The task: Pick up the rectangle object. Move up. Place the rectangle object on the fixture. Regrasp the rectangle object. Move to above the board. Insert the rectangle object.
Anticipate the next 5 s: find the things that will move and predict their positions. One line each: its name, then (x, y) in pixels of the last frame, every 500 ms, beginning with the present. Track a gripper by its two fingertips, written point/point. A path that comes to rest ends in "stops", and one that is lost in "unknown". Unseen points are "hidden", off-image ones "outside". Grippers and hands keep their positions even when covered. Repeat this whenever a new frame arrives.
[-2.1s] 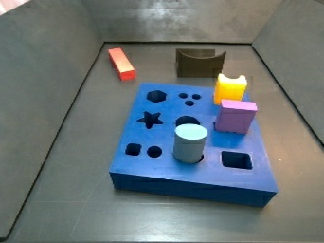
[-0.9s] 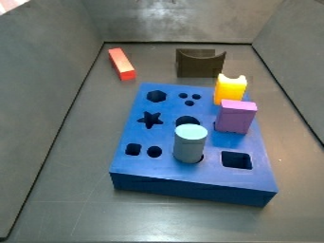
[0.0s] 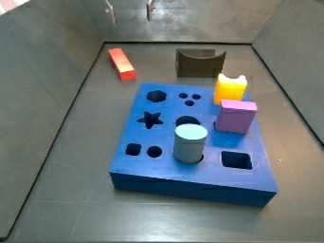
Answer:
red rectangular block: (121, 64) (121, 64) (121, 64) (121, 64) (121, 64) (120, 64) (117, 64) (116, 61) (114, 57) (114, 48) (114, 36)
gripper: (148, 22)/(118, 25) (139, 38)/(112, 44) (132, 48)/(105, 54) (132, 56)/(106, 63) (132, 64)/(106, 70) (127, 65)/(112, 69) (123, 65)/(112, 68) (121, 66)/(109, 68) (120, 59)/(108, 62) (119, 49)/(107, 51) (119, 38)/(105, 40)

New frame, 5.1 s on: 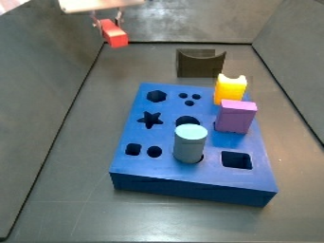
red rectangular block: (113, 33) (111, 24) (109, 15) (110, 9) (123, 15) (140, 11) (159, 5) (171, 0) (182, 1) (192, 3) (201, 6)
gripper: (118, 35)/(105, 37) (116, 20)/(102, 22) (114, 2)/(99, 4) (120, 11)/(104, 12) (134, 19)/(117, 19) (153, 23)/(135, 23) (168, 13)/(152, 14) (180, 8)/(164, 8) (191, 6)/(175, 6) (204, 6)/(188, 6) (213, 7)/(197, 7)

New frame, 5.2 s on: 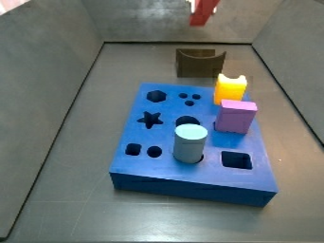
red rectangular block: (205, 7) (205, 27) (205, 47) (203, 50) stops
gripper: (212, 16)/(197, 16) (210, 42)/(196, 42) (209, 56)/(196, 56) (219, 54)/(188, 53) (223, 32)/(191, 31) (232, 10)/(196, 7) outside outside outside outside outside

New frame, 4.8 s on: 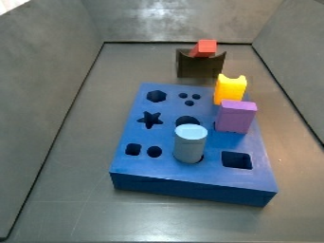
red rectangular block: (201, 52) (201, 52) (201, 52) (201, 52) (201, 43) (200, 34) (199, 21) (197, 1) hidden hidden hidden
gripper: outside outside outside (228, 9)/(192, 7) (223, 37)/(190, 38) (212, 50)/(197, 50) (209, 20)/(194, 20) outside outside outside outside

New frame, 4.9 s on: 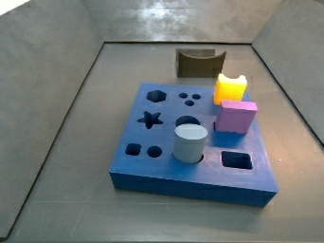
red rectangular block: hidden (163, 0) (157, 0) (165, 1) (179, 13) (189, 19) (196, 16) (213, 51) (230, 66) (239, 62) (253, 49)
gripper: outside outside outside outside outside outside outside (237, 33)/(198, 30) (250, 50)/(212, 47) (259, 44)/(222, 42) (275, 30)/(237, 27)

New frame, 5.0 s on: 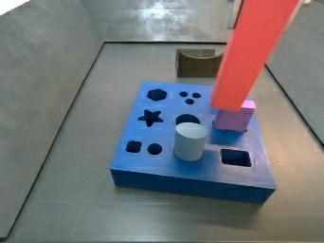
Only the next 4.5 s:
red rectangular block: (253, 49) (256, 53) (258, 86) (262, 114) (272, 122) (276, 127) (269, 126) (261, 125) (254, 123) (247, 122)
gripper: (275, 30)/(237, 27) (277, 35)/(242, 31) (276, 72)/(239, 67) (287, 99)/(247, 93) (299, 108)/(260, 101) (302, 120)/(263, 107) (294, 122)/(256, 107) (286, 119)/(247, 110) (278, 116)/(241, 104) (267, 117)/(232, 103)

